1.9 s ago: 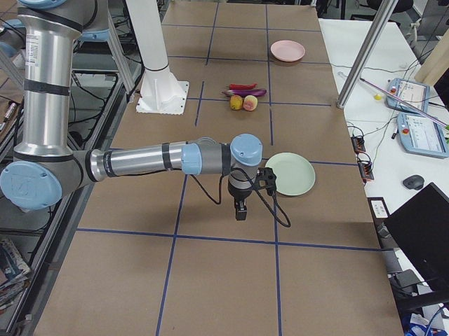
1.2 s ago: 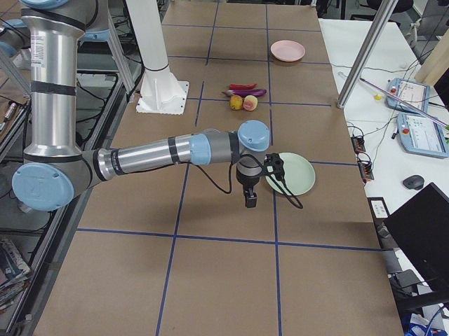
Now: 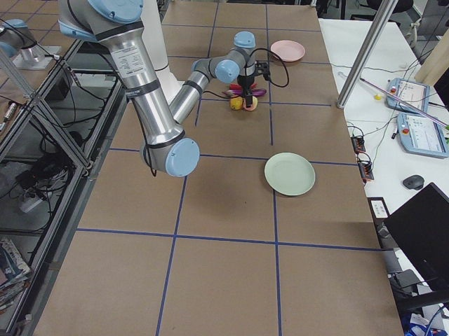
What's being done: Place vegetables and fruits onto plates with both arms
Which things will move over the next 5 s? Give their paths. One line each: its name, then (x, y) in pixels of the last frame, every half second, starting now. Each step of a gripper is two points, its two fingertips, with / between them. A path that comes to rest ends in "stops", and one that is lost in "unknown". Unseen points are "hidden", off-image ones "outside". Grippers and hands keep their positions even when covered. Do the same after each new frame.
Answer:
yellow-red pomegranate: (236, 102) (236, 102) (236, 102) (236, 102) (236, 102) (244, 98) (255, 99) (279, 131) (282, 161) (281, 171) (277, 162)
robot's right gripper: (245, 95)/(249, 108) (236, 87)/(238, 99) (237, 87)/(238, 97) (236, 93)/(238, 102) (236, 97)/(237, 106) (238, 88)/(239, 96) (255, 90)/(257, 99) (277, 123)/(283, 134) (282, 161)/(290, 174) (283, 155)/(293, 170) (278, 118)/(285, 132)

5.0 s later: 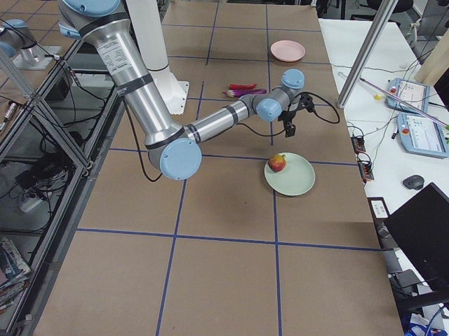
yellow-red pomegranate: (277, 162) (276, 165) (274, 167) (274, 168) (274, 169) (274, 170) (274, 171) (274, 171) (274, 171) (274, 171) hidden
pink peach: hidden hidden hidden (250, 103) (250, 103) (256, 101) (265, 104) (291, 128) (291, 143) (291, 158) (289, 162)
robot's right gripper: (279, 120)/(286, 134) (262, 91)/(264, 104) (251, 87)/(250, 97) (250, 90)/(248, 99) (251, 94)/(250, 103) (251, 95)/(251, 102) (266, 95)/(267, 101) (289, 120)/(294, 128) (293, 153)/(300, 162) (297, 157)/(307, 172) (300, 176)/(306, 196)

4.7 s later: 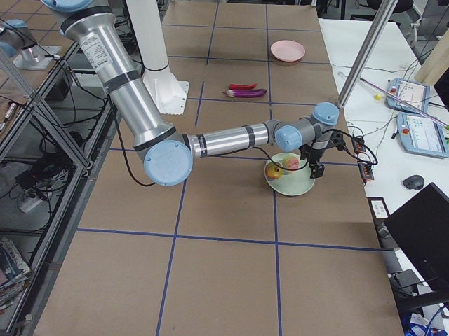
purple eggplant: (246, 93) (246, 93) (246, 93) (246, 93) (246, 93) (246, 94) (247, 92) (259, 76) (271, 60) (281, 48) (282, 49)
robot's left gripper: outside outside outside (255, 23)/(252, 28) (243, 58)/(243, 65) (244, 85)/(246, 94) (244, 92)/(245, 99) (258, 76)/(259, 80) (275, 51)/(276, 54) (279, 51)/(279, 54) (282, 49)/(283, 53)
robot's right gripper: (302, 161)/(311, 177) (288, 188)/(292, 211) (256, 201)/(258, 224) (255, 203)/(257, 225) (255, 202)/(257, 225) (255, 203)/(257, 225) (254, 203)/(256, 226) (253, 204)/(255, 227) (251, 205)/(253, 228) (253, 203)/(255, 226) (253, 202)/(255, 224)

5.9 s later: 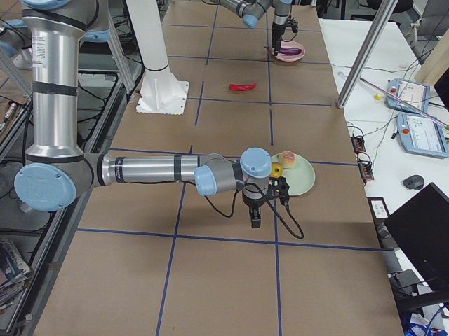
red chili pepper: (243, 87) (243, 87) (243, 87) (246, 84) (251, 79) (255, 74) (278, 51) (286, 47) stops
robot's left gripper: (272, 49)/(274, 57) (253, 66)/(254, 75) (243, 75)/(244, 85) (239, 79)/(239, 90) (237, 85)/(237, 90) (245, 80)/(245, 83) (276, 52)/(276, 54) (286, 42)/(287, 45) (286, 39)/(287, 44) (278, 26)/(278, 34) (259, 3)/(256, 10)

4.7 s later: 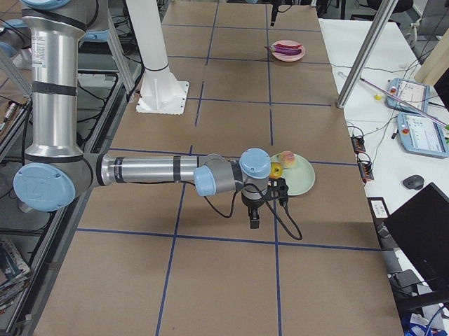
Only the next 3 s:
robot's left gripper: (271, 17)/(270, 25) outside/(251, 3) outside outside/(246, 1) outside outside outside
robot's right gripper: (252, 201)/(254, 224) (251, 202)/(253, 225) (248, 203)/(250, 226) (241, 203)/(241, 227) (239, 205)/(239, 229) stops

